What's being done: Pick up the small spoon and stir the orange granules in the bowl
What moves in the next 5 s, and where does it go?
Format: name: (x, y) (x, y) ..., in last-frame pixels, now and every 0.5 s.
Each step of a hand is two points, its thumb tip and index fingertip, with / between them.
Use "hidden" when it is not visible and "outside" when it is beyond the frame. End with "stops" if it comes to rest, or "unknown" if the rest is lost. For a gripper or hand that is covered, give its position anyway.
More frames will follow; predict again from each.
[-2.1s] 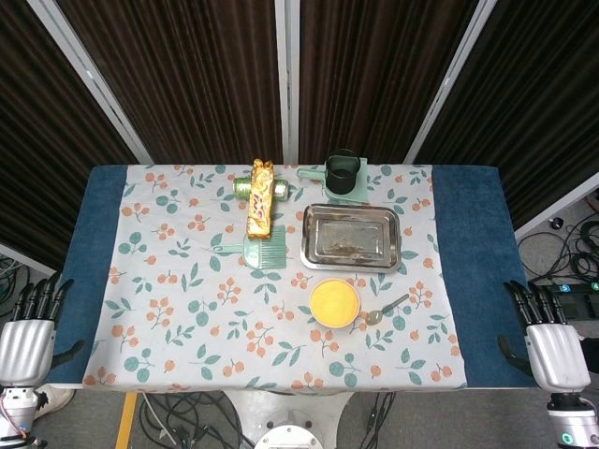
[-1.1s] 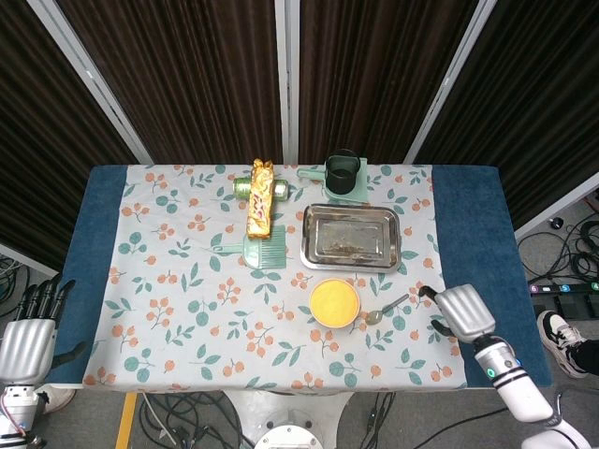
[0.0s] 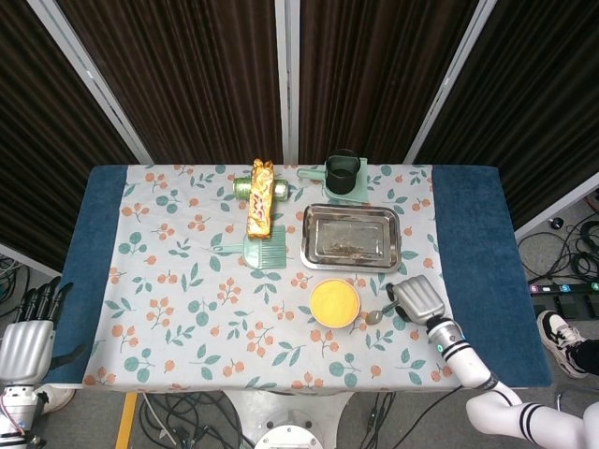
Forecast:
small metal spoon: (386, 310) (385, 310) (375, 302) (348, 295) (336, 297) (337, 297) (337, 297) (337, 297) (341, 290) (347, 279) hidden
left robot hand: (84, 346)/(72, 283) (83, 347)/(71, 283) (81, 349)/(68, 285) (79, 350)/(64, 287) (77, 351)/(62, 288) stops
right robot hand: (396, 309)/(391, 299) (395, 308)/(391, 299) (385, 298)/(381, 291) (360, 291)/(355, 283) (349, 293)/(342, 283) (348, 295)/(340, 283) (344, 294)/(338, 283) (344, 294)/(337, 283) (346, 288)/(338, 278) (348, 279)/(340, 269) (343, 283)/(330, 277)

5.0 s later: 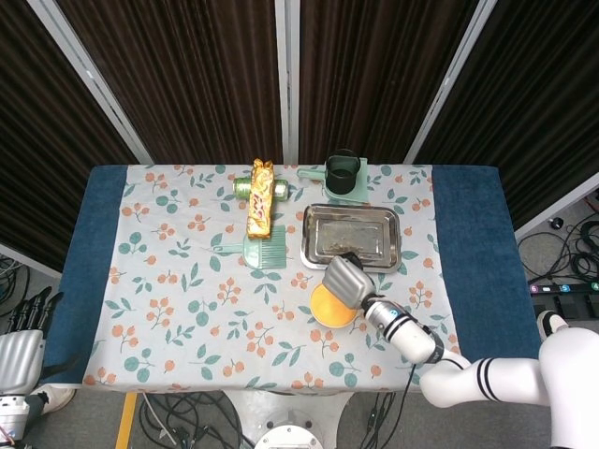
right robot hand: (343, 283)/(330, 277) (337, 291)/(324, 284) (342, 286)/(331, 276) (337, 290)/(323, 283) (340, 292)/(327, 284) (347, 291)/(338, 280) (336, 291)/(322, 285) (333, 287)/(319, 284) (331, 288)/(317, 286) (335, 281)/(323, 278) (337, 278)/(325, 274)

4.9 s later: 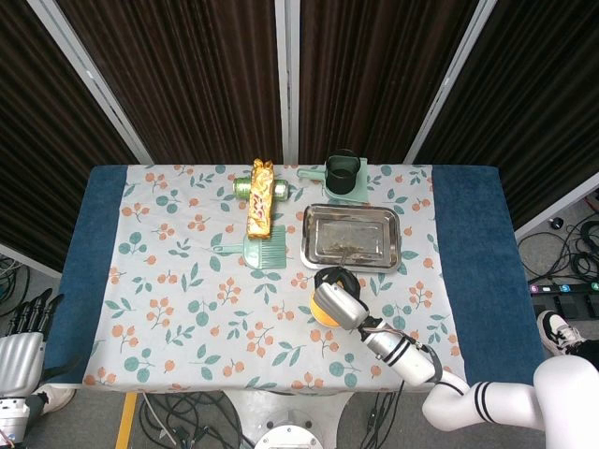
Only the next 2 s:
small metal spoon: (338, 280) hidden (354, 254) (351, 248) (350, 246)
right robot hand: (337, 280)/(325, 276) (338, 271)/(324, 267) (354, 256)/(347, 240) (360, 250)/(356, 232) (395, 253)/(391, 227)

